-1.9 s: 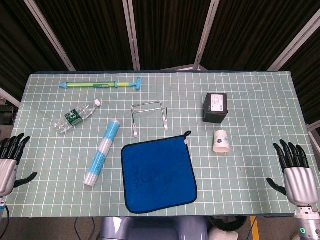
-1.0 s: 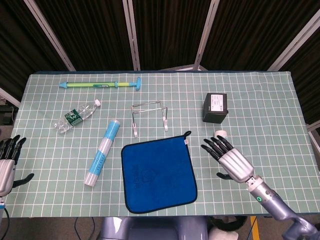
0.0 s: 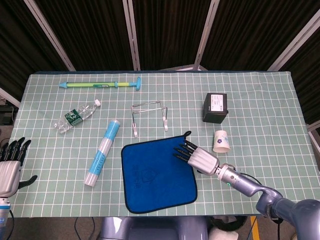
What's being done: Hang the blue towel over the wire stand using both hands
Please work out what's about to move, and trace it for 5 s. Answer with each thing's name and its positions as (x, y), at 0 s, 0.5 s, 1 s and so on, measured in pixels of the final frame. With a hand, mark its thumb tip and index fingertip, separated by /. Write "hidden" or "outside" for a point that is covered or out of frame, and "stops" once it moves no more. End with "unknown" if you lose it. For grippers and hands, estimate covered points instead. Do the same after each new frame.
left robot hand: (37, 176)/(30, 140) (37, 176)/(30, 140) (37, 176)/(30, 140) (37, 176)/(30, 140) (44, 176)/(42, 141) (80, 177)/(91, 155) (106, 179)/(119, 162) (116, 180)/(129, 164) (121, 179)/(134, 164) (126, 178)/(138, 164) (129, 175)/(139, 164)
right robot hand: (197, 170)/(173, 155) (193, 170)/(168, 155) (190, 170)/(167, 155) (185, 172)/(163, 158) (181, 171)/(172, 162) (180, 171)/(171, 163) (179, 170)/(170, 162) (181, 169)/(172, 161) (182, 169)/(174, 160) stops

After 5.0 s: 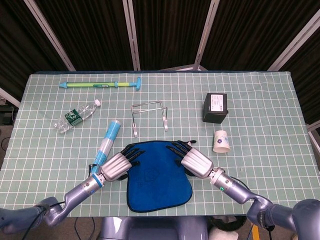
blue towel: (158, 175) (160, 175) (161, 174) (162, 164) (163, 141) (158, 120) (154, 109) (151, 109) (149, 111) (149, 114) (144, 117)
left robot hand: (129, 175)/(139, 164) (132, 173)/(140, 165) (134, 171)/(140, 165) (134, 159)/(138, 153) (128, 134)/(131, 128) (120, 111)/(122, 106) (113, 104)/(115, 99) (110, 110)/(111, 105) (110, 111)/(112, 106) (111, 113)/(112, 109) (109, 118)/(112, 108)
right robot hand: (184, 169)/(175, 160) (185, 169)/(176, 160) (186, 167)/(177, 159) (189, 157)/(181, 149) (195, 132)/(188, 124) (193, 110)/(188, 101) (190, 98)/(184, 90) (186, 101)/(182, 91) (183, 101)/(180, 93) (182, 104)/(179, 96) (178, 108)/(177, 83)

